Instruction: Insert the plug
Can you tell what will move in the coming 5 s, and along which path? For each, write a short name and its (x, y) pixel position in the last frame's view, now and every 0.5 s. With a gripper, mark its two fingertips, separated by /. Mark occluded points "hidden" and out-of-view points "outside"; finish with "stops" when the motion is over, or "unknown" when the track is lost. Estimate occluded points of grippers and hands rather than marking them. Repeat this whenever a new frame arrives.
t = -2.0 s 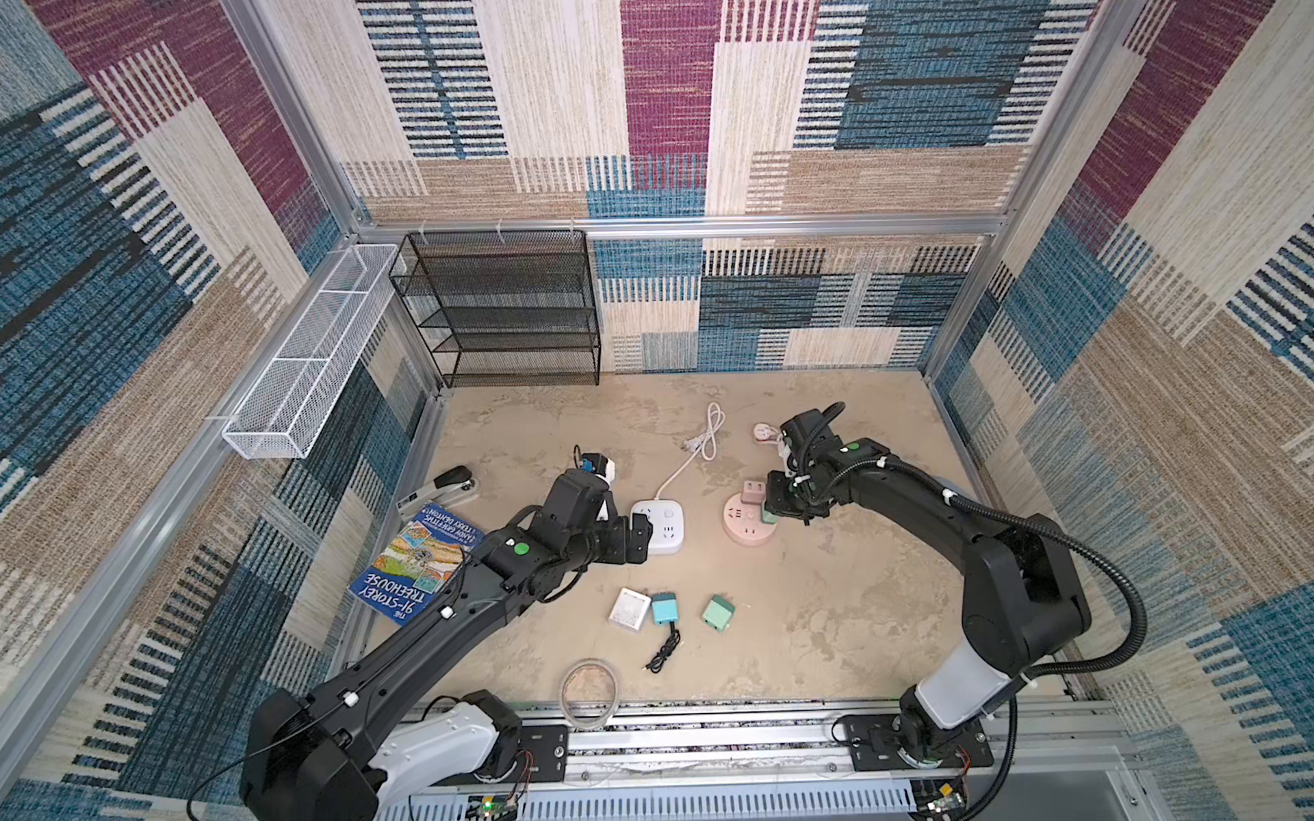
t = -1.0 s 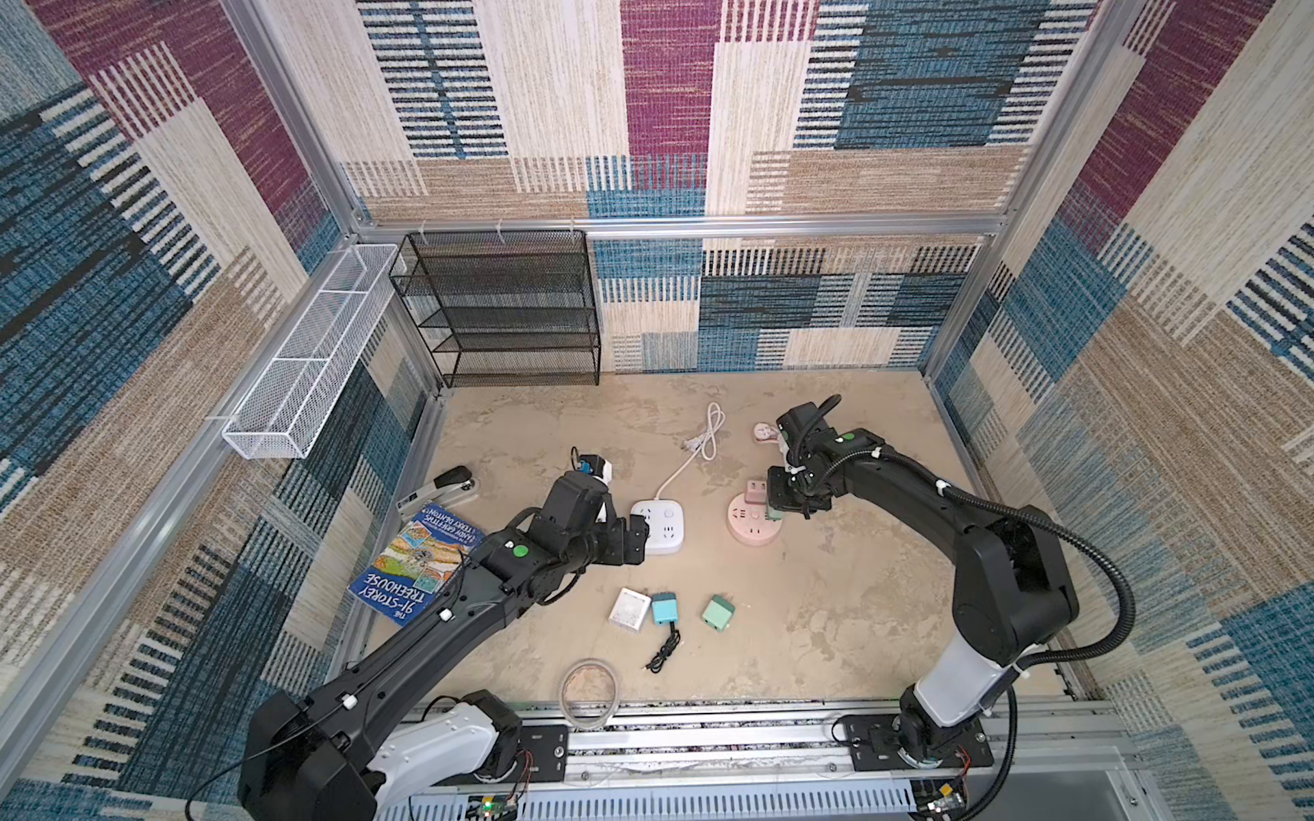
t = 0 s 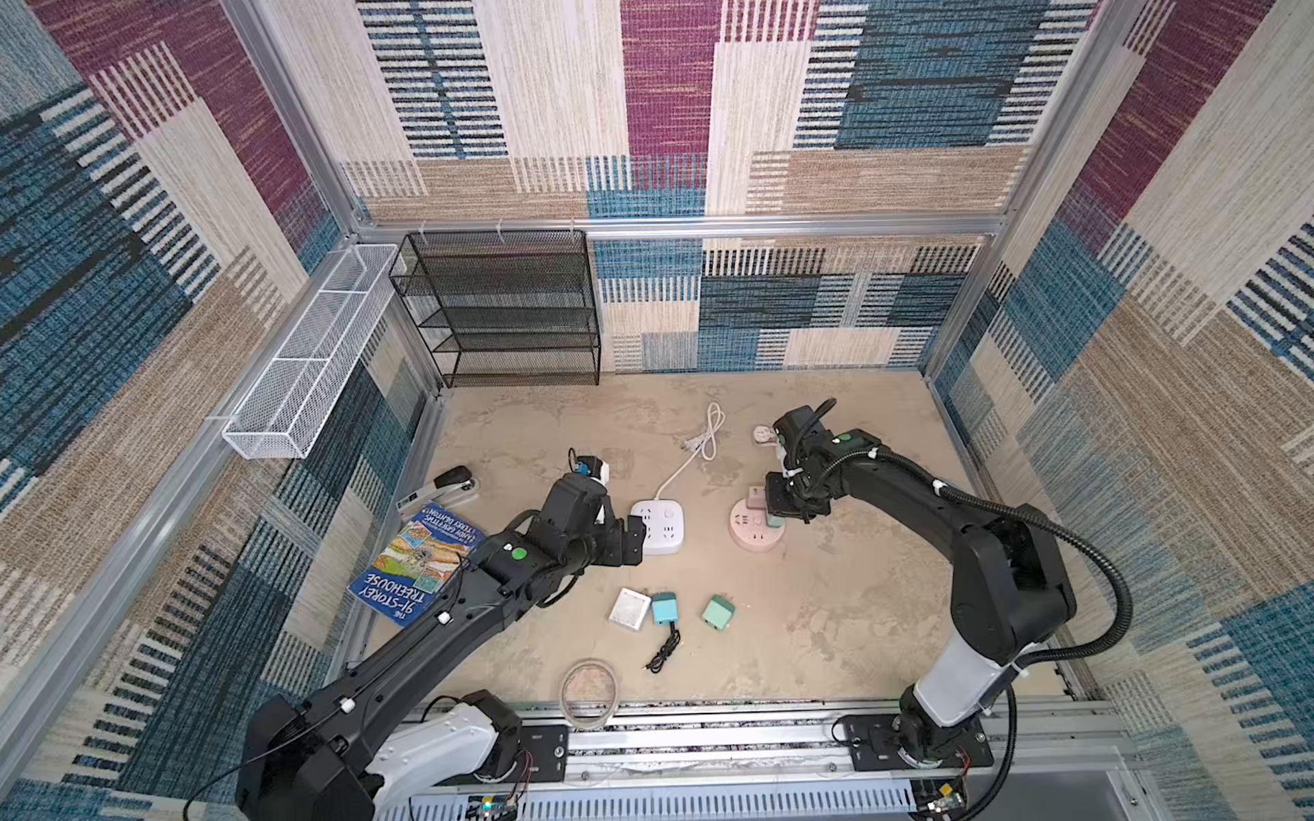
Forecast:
robot's left gripper: (592, 528)/(645, 530) (595, 528)/(648, 531) (600, 530)/(652, 533) (604, 530)/(655, 533) (607, 530)/(659, 533) (612, 528)/(663, 531) (659, 562)/(705, 576) (701, 581)/(743, 602) (709, 596)/(743, 616) stops

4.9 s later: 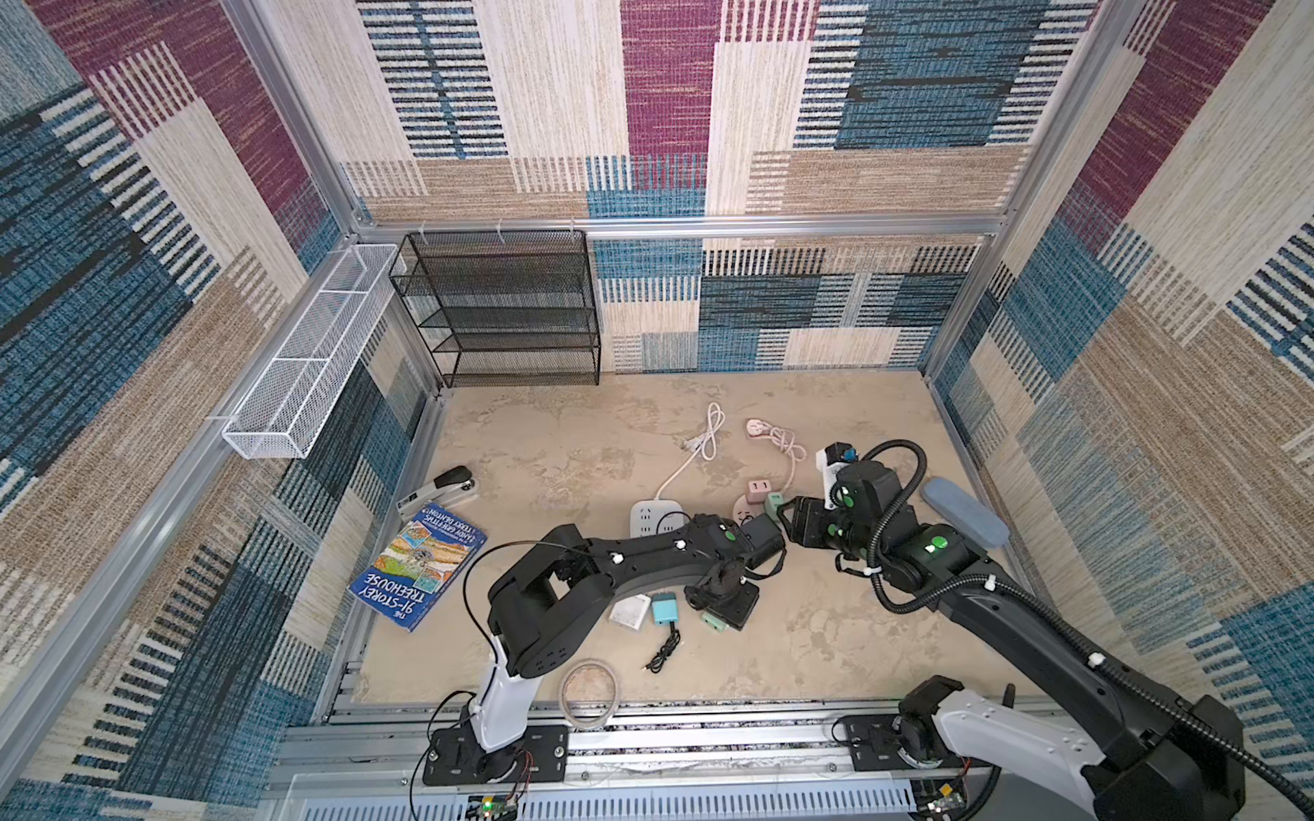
green plug adapter: (717, 612) (715, 601) (706, 547) (720, 495) (744, 477) (758, 471) (757, 468) (747, 470) (744, 472) (742, 478) (748, 495)
robot's left gripper: (711, 605)/(740, 621) (715, 604)/(738, 616) (695, 534)/(720, 538) (715, 496)/(729, 478) (738, 480)/(746, 458) (753, 476)/(761, 454) (753, 480)/(764, 447) (672, 461)/(712, 430) (595, 496)/(653, 495) (580, 512)/(640, 514) (580, 516)/(639, 518)
robot's right gripper: (778, 511)/(806, 514) (779, 513)/(807, 515) (780, 505)/(807, 507) (769, 503)/(789, 503) (754, 490)/(772, 484) (749, 478)/(764, 473) (752, 470)/(762, 467) (740, 476)/(751, 475) (743, 457)/(756, 457) (740, 477)/(753, 477) (743, 494)/(756, 493)

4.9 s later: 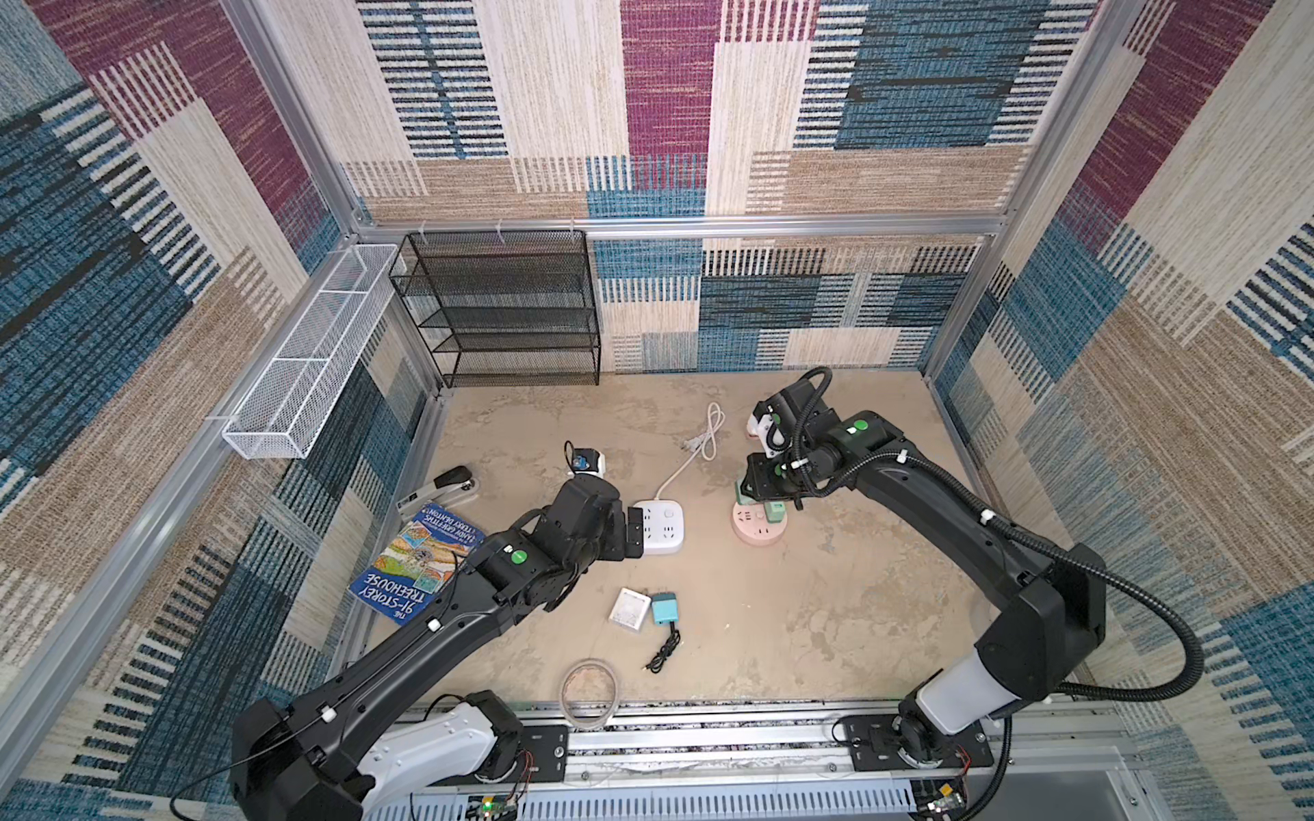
robot's right gripper: (743, 490)/(756, 489) (745, 506)/(758, 505) (746, 510)/(759, 508) (748, 511)/(761, 509) (749, 512)/(761, 511) (748, 510)/(760, 509) (747, 510)/(760, 508) (746, 514)/(759, 512) (745, 518)/(758, 516) (744, 516)/(757, 514) (732, 504)/(757, 500)

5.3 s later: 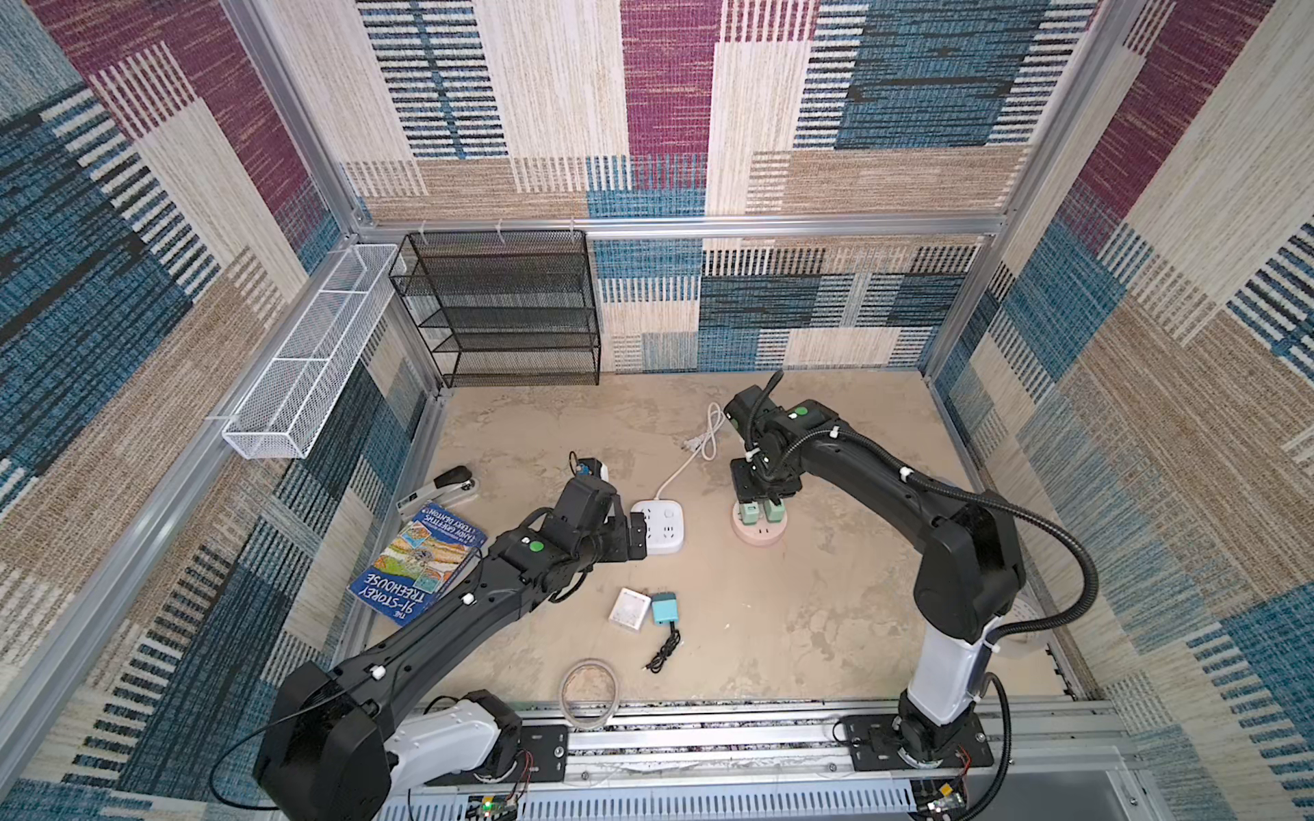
teal plug with black cable: (663, 622) (663, 622) (663, 622) (664, 623) (666, 624) (667, 624) (670, 623) (677, 619) (690, 608) (695, 591) (693, 583)
robot's left gripper: (591, 530)/(645, 528) (591, 532)/(644, 527) (570, 536)/(619, 521) (570, 548)/(616, 529) (574, 549)/(619, 530) (574, 551)/(619, 532) (574, 554)/(620, 535) (582, 554)/(624, 536) (593, 556)/(632, 539) (629, 554)/(659, 542) (663, 561)/(683, 554)
robot's right gripper: (742, 495)/(767, 492) (688, 538)/(712, 531) (649, 585)/(676, 574) (651, 613)/(677, 601) (656, 622)/(681, 610) (657, 622)/(681, 611) (659, 621)/(681, 611) (666, 618)/(686, 607) (680, 602)/(700, 591) (680, 584)/(699, 572) (677, 578)/(695, 565)

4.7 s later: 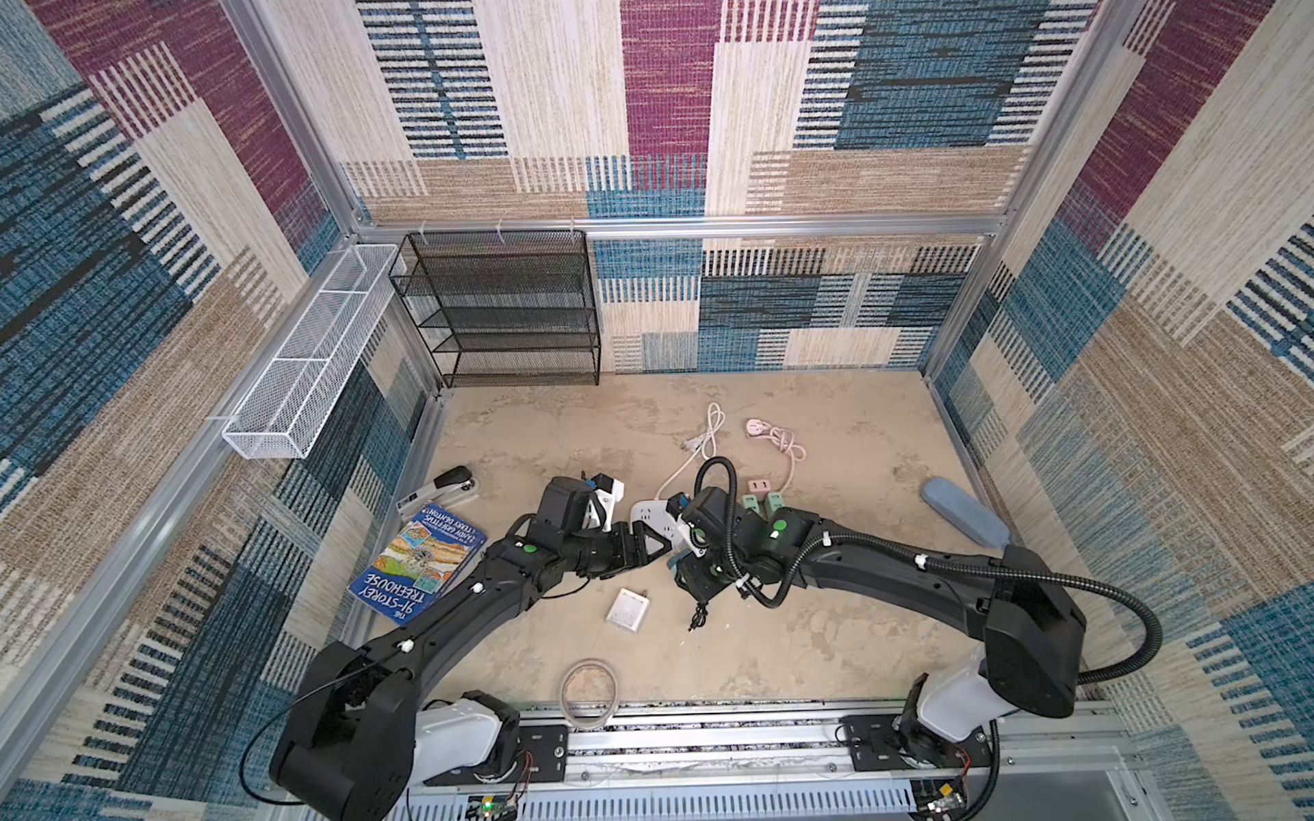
teal plug with black cable: (694, 587) (692, 579) (692, 576) (693, 567) (695, 556) (695, 546) (693, 536) (688, 528) (684, 520) (666, 518) (661, 499)
robot's left gripper: (643, 557)/(671, 546) (673, 560)/(689, 555) (681, 559)/(691, 555) (679, 547)/(686, 540) (682, 547)/(684, 536) (681, 536)/(682, 525) (680, 533)/(680, 521) (680, 527)/(679, 515) (677, 517)/(674, 505) (672, 535)/(665, 495) (585, 504)/(615, 474)
robot's right gripper: (678, 581)/(696, 569) (675, 576)/(693, 562) (678, 576)/(696, 563) (670, 561)/(697, 539) (696, 538)/(716, 517) (682, 552)/(699, 528) (680, 542)/(698, 520) (676, 537)/(690, 518) (670, 526)/(684, 507) (649, 519)/(661, 502) (654, 496)/(671, 487)

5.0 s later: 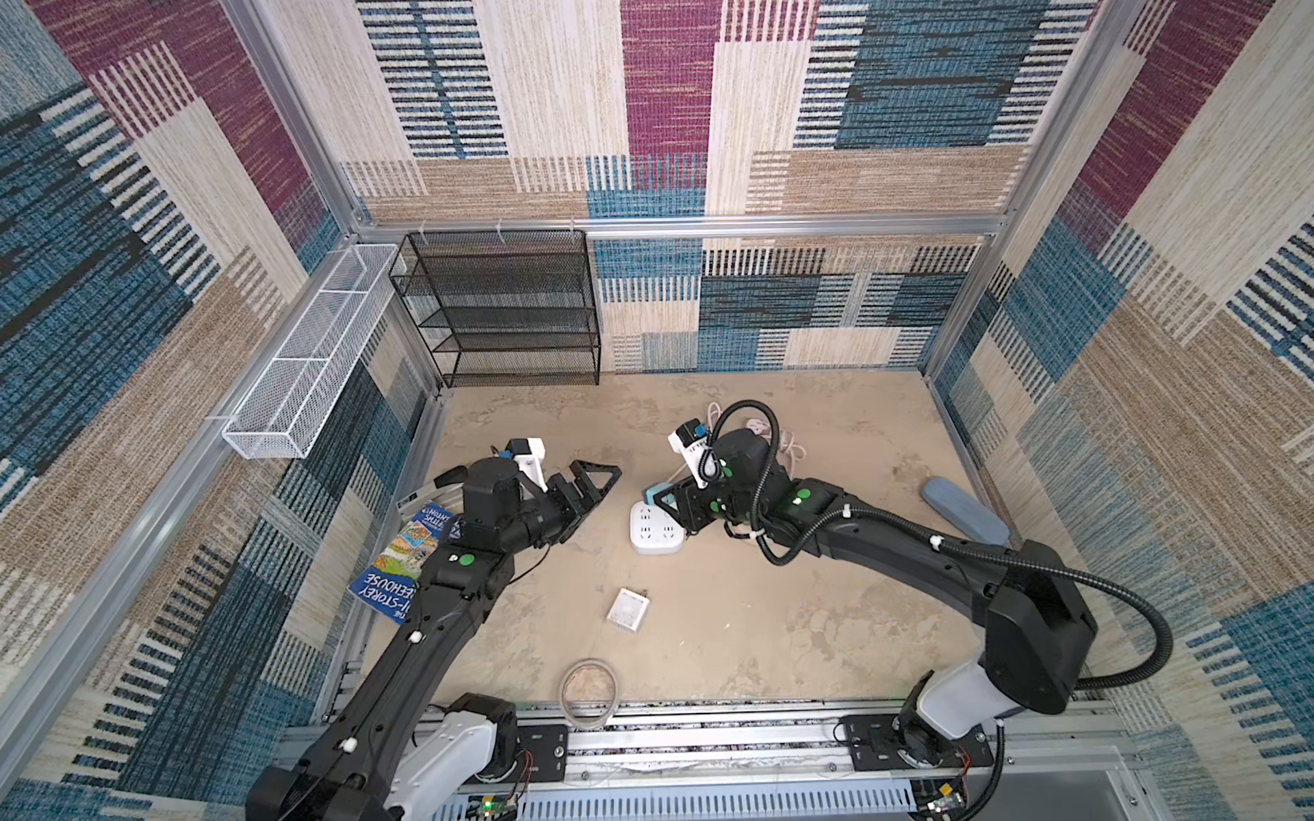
teal plug with black cable: (661, 501) (653, 476) (650, 486) (647, 502) (645, 508) (645, 509) (643, 509) (646, 514) (664, 525) (677, 530) (684, 525)
square white power strip: (657, 527) (657, 527) (657, 527) (657, 527) (657, 527) (657, 527) (655, 526) (657, 525) (675, 534) (688, 538) (692, 536)
robot's left gripper: (593, 503)/(619, 472) (543, 545)/(587, 519) (543, 553)/(588, 528) (551, 557)/(594, 533) (553, 557)/(595, 533) (556, 561)/(597, 538) (559, 563)/(600, 540) (560, 566)/(600, 543) (565, 567)/(604, 544) (573, 570)/(610, 547) (579, 566)/(615, 545)
robot's right gripper: (656, 499)/(672, 490) (644, 469)/(665, 467) (644, 481)/(666, 479) (639, 506)/(660, 504) (637, 509)/(659, 506) (640, 507)/(662, 504) (636, 509)/(657, 506) (640, 514)/(661, 511) (660, 526)/(682, 521) (670, 529)/(691, 524) (675, 526)/(696, 520)

